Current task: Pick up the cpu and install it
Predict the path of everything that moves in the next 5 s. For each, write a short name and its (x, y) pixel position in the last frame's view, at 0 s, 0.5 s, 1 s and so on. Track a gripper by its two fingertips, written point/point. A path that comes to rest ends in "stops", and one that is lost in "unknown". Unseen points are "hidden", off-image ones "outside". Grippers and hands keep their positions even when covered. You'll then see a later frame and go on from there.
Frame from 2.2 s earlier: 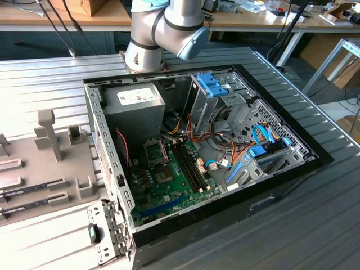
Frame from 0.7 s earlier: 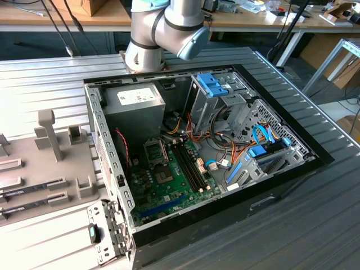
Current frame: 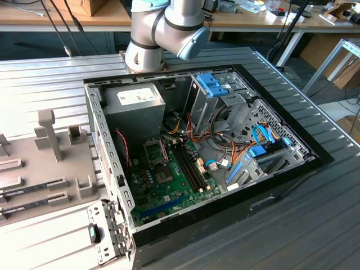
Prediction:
gripper: outside outside outside outside outside outside outside outside outside outside (6, 97)/outside

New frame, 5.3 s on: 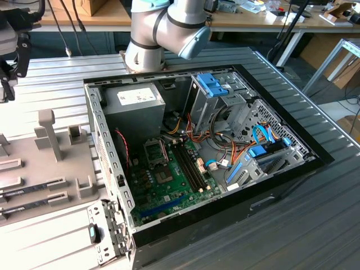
square silver CPU chip: (0, 96) (2, 95) (5, 94) (9, 94) (13, 94) (19, 93) (24, 93) (30, 92) (35, 91) (38, 91) (43, 90)
gripper: (9, 96)/outside (14, 96)/outside (19, 95)/outside (24, 95)/outside (30, 94)/(1, 96) (35, 94)/(6, 96) (41, 93)/(12, 95) (45, 93)/(17, 95) (49, 92)/(21, 94) (52, 92)/(25, 94) (57, 91)/(30, 93)

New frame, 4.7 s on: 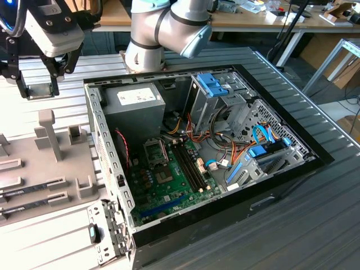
square silver CPU chip: (40, 91) (45, 90) (49, 90) (53, 89) (58, 89) (62, 89) (67, 88) (71, 87) (77, 87) (82, 86) (88, 86)
gripper: (54, 92)/(27, 93) (59, 91)/(32, 93) (62, 91)/(36, 93) (66, 90)/(40, 92) (70, 90)/(45, 92) (75, 89)/(49, 91) (78, 89)/(53, 91) (83, 89)/(58, 91) (86, 88)/(62, 90) (90, 88)/(66, 90) (102, 87)/(78, 88)

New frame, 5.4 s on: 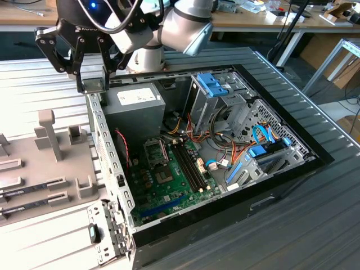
square silver CPU chip: (93, 86) (96, 85) (101, 86) (105, 87) (107, 87) (110, 88) (112, 88) (115, 89) (118, 90) (121, 91) (125, 91)
gripper: (104, 87)/(82, 88) (108, 86)/(85, 88) (112, 86)/(89, 88) (115, 87)/(93, 89) (118, 88)/(96, 90) (120, 89)/(98, 91) (122, 90)/(100, 91) (125, 90)/(103, 92) (129, 91)/(107, 93) (131, 91)/(110, 93) (134, 92)/(113, 94)

